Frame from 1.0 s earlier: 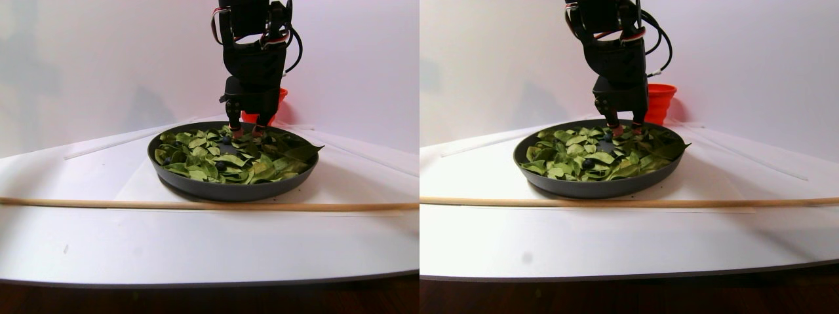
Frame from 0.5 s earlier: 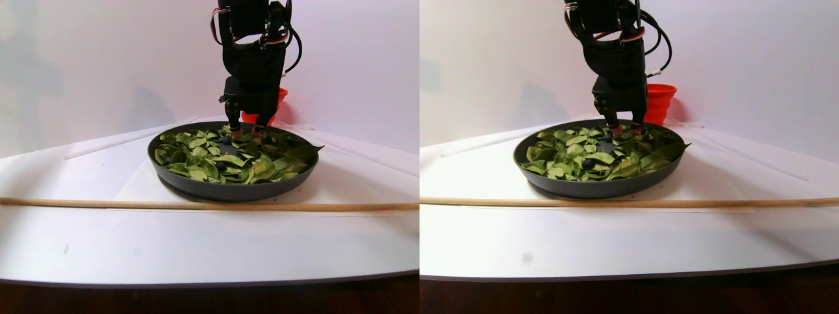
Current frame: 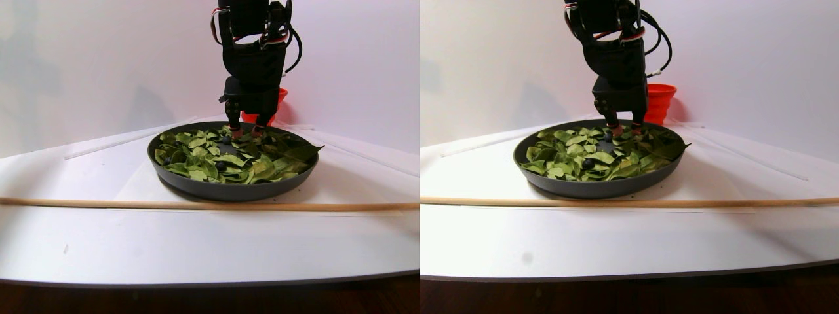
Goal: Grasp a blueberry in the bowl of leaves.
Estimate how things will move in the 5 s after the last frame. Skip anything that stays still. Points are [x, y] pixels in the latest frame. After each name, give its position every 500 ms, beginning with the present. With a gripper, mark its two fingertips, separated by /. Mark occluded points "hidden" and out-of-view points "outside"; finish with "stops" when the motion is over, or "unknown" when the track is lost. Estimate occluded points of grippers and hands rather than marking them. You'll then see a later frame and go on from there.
black robot gripper: [236, 139]/[257, 139] [232, 134]/[253, 133] [229, 130]/[248, 129] [225, 132]/[245, 131] [221, 134]/[242, 134] [220, 135]/[241, 134] [216, 137]/[239, 136] stops

